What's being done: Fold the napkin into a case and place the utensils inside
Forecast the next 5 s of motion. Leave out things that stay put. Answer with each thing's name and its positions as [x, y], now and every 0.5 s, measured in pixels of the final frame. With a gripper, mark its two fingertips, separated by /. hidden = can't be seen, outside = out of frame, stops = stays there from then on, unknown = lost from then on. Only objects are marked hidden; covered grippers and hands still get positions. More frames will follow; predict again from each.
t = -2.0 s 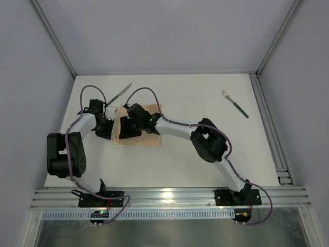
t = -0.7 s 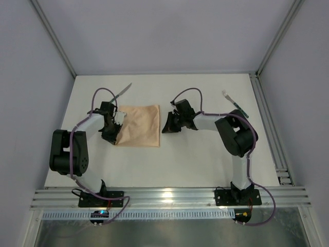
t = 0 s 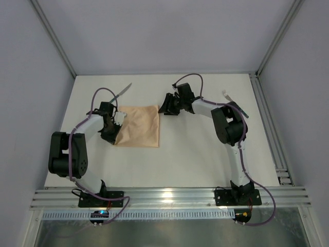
peach cloth napkin: [138, 127] [141, 129] [146, 135] [149, 139] [151, 143] [154, 146] stops
robot's left gripper: [114, 143]/[114, 143] [114, 143]/[114, 143] [114, 137]/[119, 139] [119, 138]/[124, 141] [122, 140]/[125, 141] [123, 142]/[123, 142] [120, 146]/[120, 146] stops
robot's right gripper: [159, 113]/[164, 115] [159, 111]/[160, 111] [175, 131]/[175, 131] [183, 148]/[190, 150] [184, 145]/[192, 146] [182, 143]/[184, 144] [181, 144]/[182, 144] [182, 142]/[189, 142] [163, 165]/[163, 165] [150, 174]/[150, 174] [154, 175]/[154, 175]

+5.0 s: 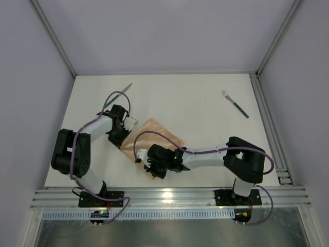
robot's left gripper: [120, 148]/[120, 148] [119, 147]/[119, 147] [119, 147]/[120, 147] [120, 146]/[121, 146] [121, 137]/[123, 139] [121, 147]/[122, 149] [122, 134]/[126, 137] [119, 133]/[124, 136] stops
robot's right gripper: [154, 175]/[154, 175] [157, 174]/[157, 174] [177, 142]/[177, 142] [184, 141]/[184, 141] [179, 142]/[179, 142] [180, 147]/[180, 147] [153, 103]/[156, 101] [153, 117]/[156, 116] [152, 117]/[155, 116] [151, 119]/[153, 118] [149, 120]/[151, 119]

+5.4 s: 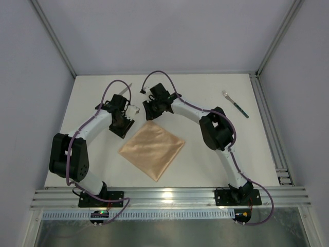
robot's left gripper: [119, 135]/[124, 138] [119, 135]/[124, 138] [119, 135]/[124, 138] [119, 135]/[124, 138] [119, 135]/[124, 138] [119, 135]/[124, 138] [118, 134]/[122, 137] [116, 138]/[121, 142] [117, 144]/[122, 147] stops
robot's right gripper: [147, 120]/[149, 119] [149, 122]/[151, 120] [149, 123]/[151, 121] [150, 123]/[151, 122] [150, 123]/[150, 122] [150, 126]/[150, 126] [150, 142]/[150, 142] [153, 167]/[153, 167] [155, 177]/[155, 177] [156, 181]/[156, 181] [155, 184]/[157, 178]

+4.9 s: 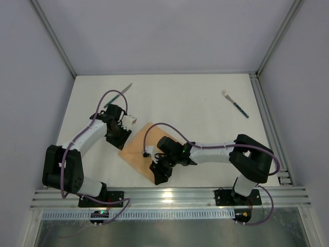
robot's left gripper: [117, 146]/[122, 149] [120, 152]/[124, 156] [119, 151]/[123, 154] [119, 151]/[123, 154] [119, 151]/[123, 154] [119, 151]/[123, 154] [119, 151]/[122, 154] [119, 150]/[122, 152] stops
robot's right gripper: [155, 184]/[157, 178] [164, 157]/[165, 156] [175, 150]/[175, 150] [179, 138]/[183, 138] [182, 142]/[187, 143] [183, 147]/[184, 147] [184, 144]/[184, 144] [182, 141]/[182, 141] [183, 138]/[184, 138] [181, 137]/[186, 137] [180, 138]/[182, 139]

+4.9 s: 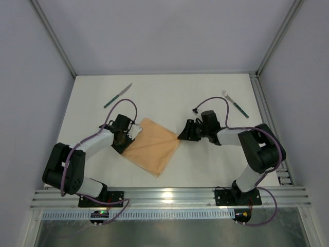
peach cloth napkin: [152, 147] [152, 147] [151, 146] [150, 146] [150, 146] [150, 144] [150, 142] [149, 138] [148, 137] stops
robot's left gripper: [119, 149]/[121, 151] [119, 148]/[121, 151] [115, 143]/[120, 148] [106, 142]/[112, 146] [108, 142]/[114, 147] [113, 145]/[119, 149] [119, 143]/[125, 148] [133, 143]/[136, 151] [137, 149]/[138, 159] [140, 147]/[140, 155] [138, 152]/[138, 152]
robot's right gripper: [178, 138]/[183, 138] [181, 138]/[182, 138] [170, 136]/[181, 130] [157, 186]/[156, 170] [156, 180]/[155, 169] [158, 174]/[158, 170] [158, 171]/[158, 171] [160, 163]/[160, 163] [157, 154]/[157, 154] stops

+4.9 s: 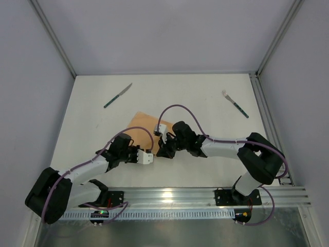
robot's left gripper: [139, 153]/[139, 153] [137, 153]/[137, 153] [137, 153]/[137, 153] [138, 154]/[138, 154] [138, 154]/[138, 154] [135, 144]/[138, 162] [136, 145]/[139, 162] [126, 147]/[127, 150] [117, 148]/[118, 150] [117, 150]/[117, 150] [116, 141]/[116, 141]
robot's right gripper: [157, 155]/[157, 154] [159, 159]/[163, 144] [158, 165]/[162, 147] [153, 166]/[155, 150] [154, 159]/[154, 156] [155, 156]/[155, 156] [152, 152]/[152, 152] [154, 152]/[154, 152] [155, 154]/[155, 154] [155, 154]/[155, 154] [153, 149]/[153, 149]

